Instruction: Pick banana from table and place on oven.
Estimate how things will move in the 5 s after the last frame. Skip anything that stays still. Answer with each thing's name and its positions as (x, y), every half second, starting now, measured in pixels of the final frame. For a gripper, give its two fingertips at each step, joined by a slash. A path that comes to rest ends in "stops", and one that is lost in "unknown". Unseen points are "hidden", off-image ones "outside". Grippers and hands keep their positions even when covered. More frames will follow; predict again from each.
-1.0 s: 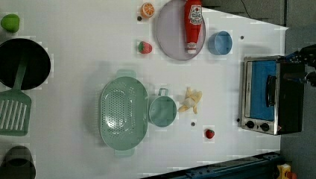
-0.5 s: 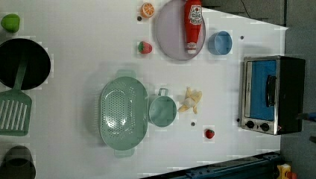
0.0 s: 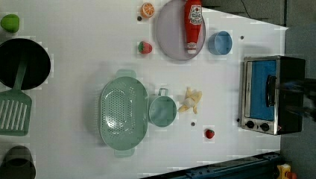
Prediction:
peeled toy banana: (191, 101) (191, 101) (191, 101) (191, 101) (195, 101) (202, 100) (260, 90) (303, 93) (300, 104) (298, 108) (296, 104)
black robot gripper: (276, 86)/(285, 108) (215, 88)/(228, 104) (200, 89)/(212, 102) (188, 91)/(199, 103) (193, 92)/(203, 101) (200, 93)/(208, 100) (259, 80)/(270, 91) (303, 83)/(314, 95) (298, 96)/(309, 104) (299, 98)/(309, 108) (304, 89)/(312, 106)

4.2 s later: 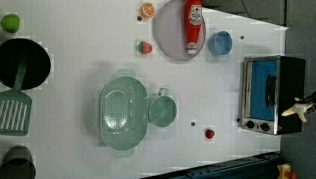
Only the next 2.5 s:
peeled toy banana: (299, 109) (297, 106) (295, 103) (293, 100) stops
black robot gripper: (296, 102)/(307, 109) (301, 94)/(310, 107) (307, 85)/(313, 105) outside outside (298, 85)/(308, 112)

